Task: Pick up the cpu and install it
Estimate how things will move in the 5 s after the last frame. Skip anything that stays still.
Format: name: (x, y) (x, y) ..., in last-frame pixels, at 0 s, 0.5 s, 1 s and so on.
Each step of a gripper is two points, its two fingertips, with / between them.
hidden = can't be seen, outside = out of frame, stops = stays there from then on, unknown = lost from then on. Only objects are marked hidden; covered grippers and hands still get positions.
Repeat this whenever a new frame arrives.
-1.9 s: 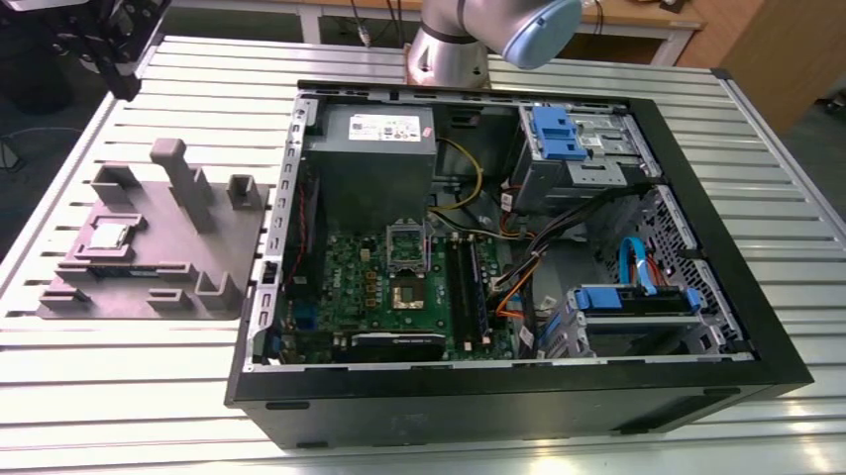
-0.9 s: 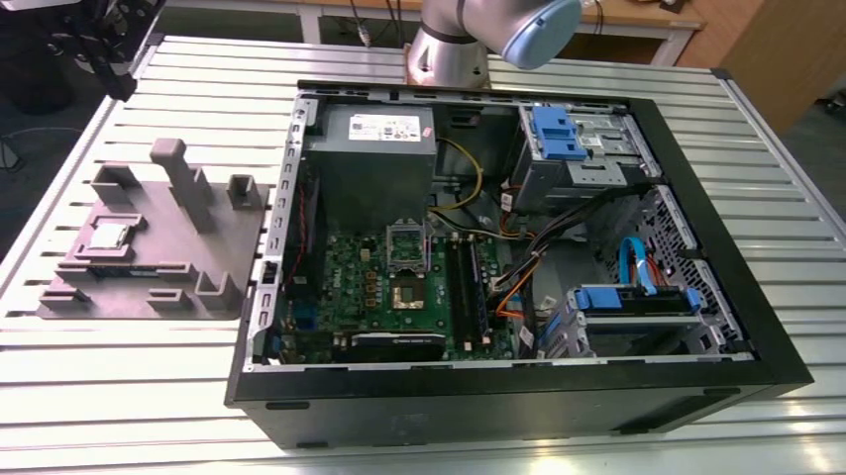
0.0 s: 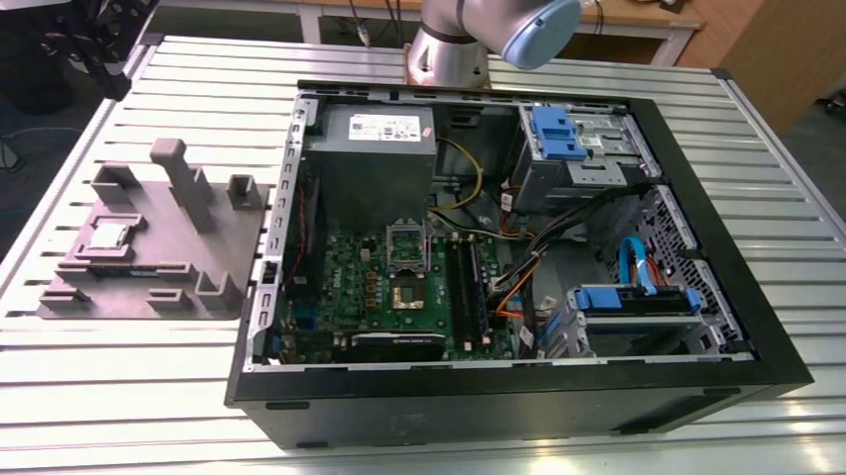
gripper: (125, 107)/(124, 107) (122, 107)/(122, 107) (119, 107)/(119, 107) (117, 107)/(116, 107) (114, 107)/(114, 107) (112, 107)/(112, 107) (110, 107)/(110, 107) (108, 107)/(107, 107) (105, 107)/(105, 107) stops

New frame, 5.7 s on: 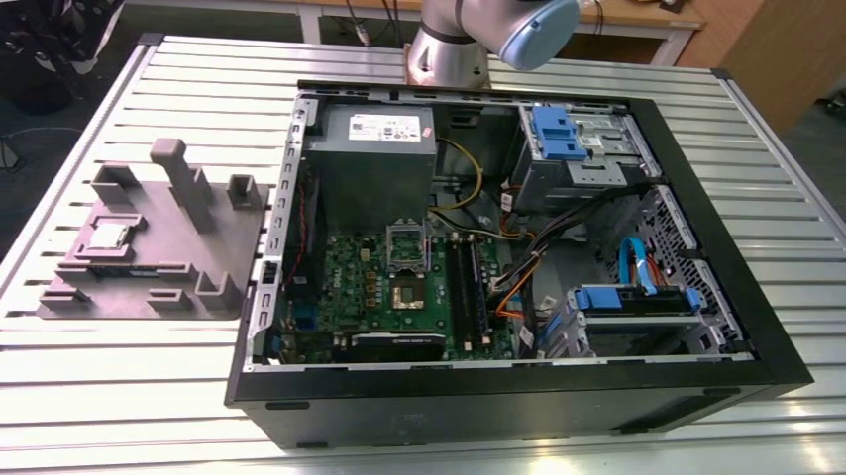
gripper: (96, 107)/(95, 107) (92, 107)/(92, 107) (88, 107)/(87, 107) (86, 107)/(86, 107) (86, 107)/(86, 107) (86, 107)/(86, 107) (82, 107)/(82, 107) (75, 107)/(75, 107) (67, 107)/(67, 107) (60, 107)/(59, 107) (58, 107)/(58, 107)

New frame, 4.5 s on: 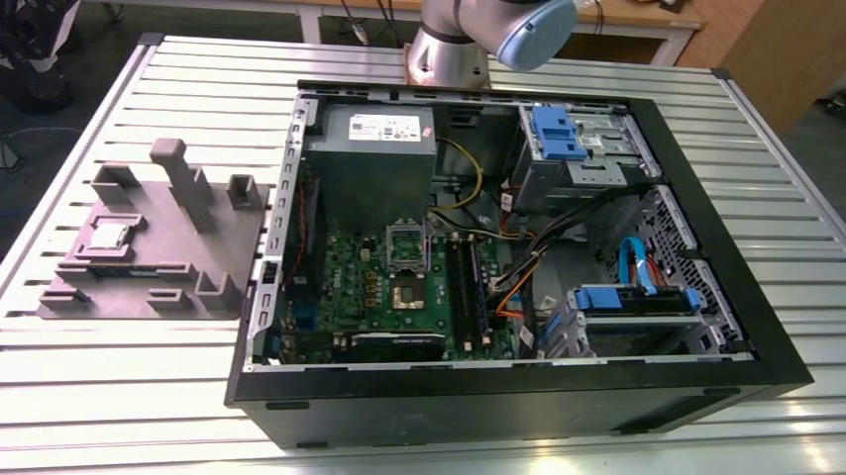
gripper: (60, 107)/(59, 107) (58, 107)/(58, 107) (58, 107)/(58, 107) (57, 107)/(57, 107) (47, 107)/(46, 107) (31, 106)/(31, 106) (19, 103)/(19, 103) (16, 102)/(15, 102) stops

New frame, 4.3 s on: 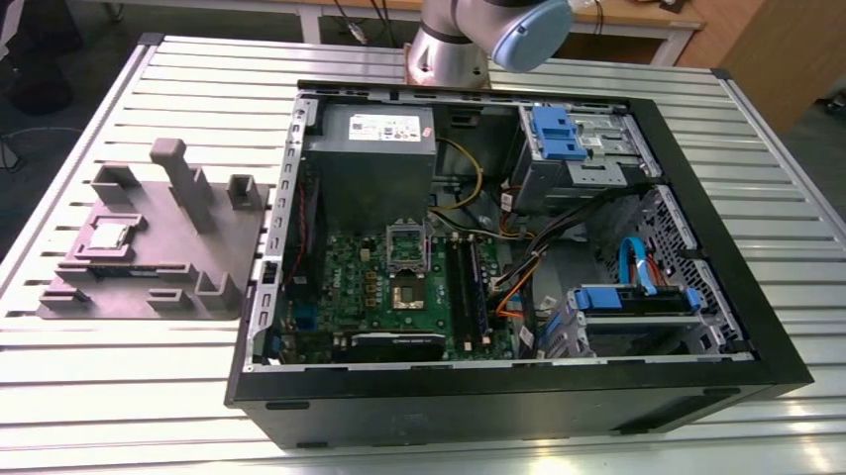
gripper: (15, 102)/(15, 102) (17, 102)/(13, 102) (30, 103)/(0, 101) (37, 102)/outside (41, 101)/outside (46, 107)/outside (46, 108)/outside (48, 110)/outside (52, 116)/outside (57, 124)/(3, 121) (58, 125)/(4, 122)

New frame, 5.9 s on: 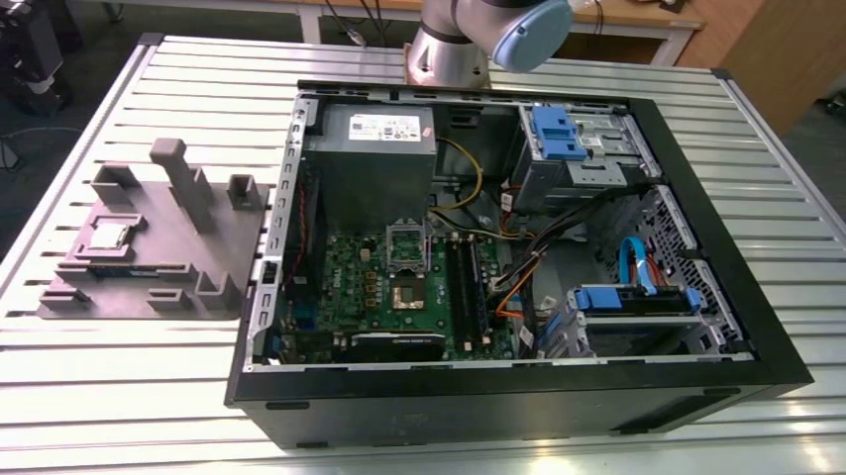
gripper: (58, 126)/(4, 122) (59, 126)/(4, 123) (59, 126)/(4, 125) (60, 127)/(5, 125) (61, 128)/(5, 126) (62, 130)/(7, 128) (64, 133)/(10, 131) (66, 135)/(11, 133) stops

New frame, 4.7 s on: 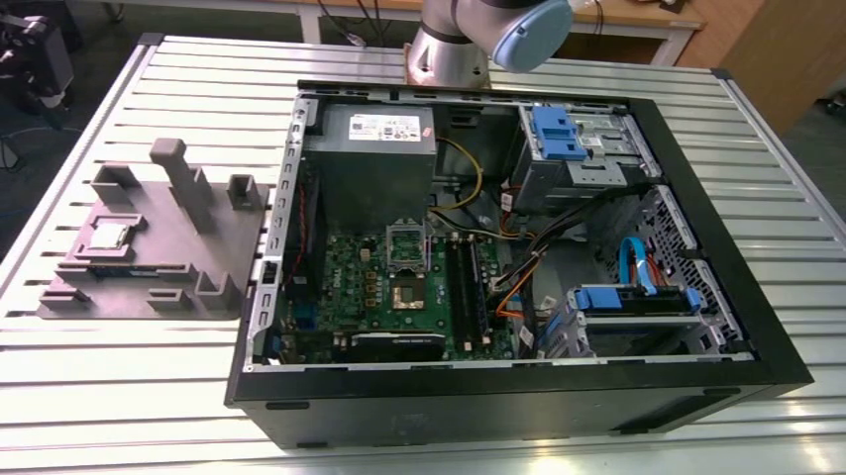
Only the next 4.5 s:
gripper: (68, 138)/(14, 136) (69, 139)/(15, 137) (70, 140)/(16, 139) (74, 145)/(21, 144) (76, 147)/(23, 146) (78, 150)/(26, 149) stops

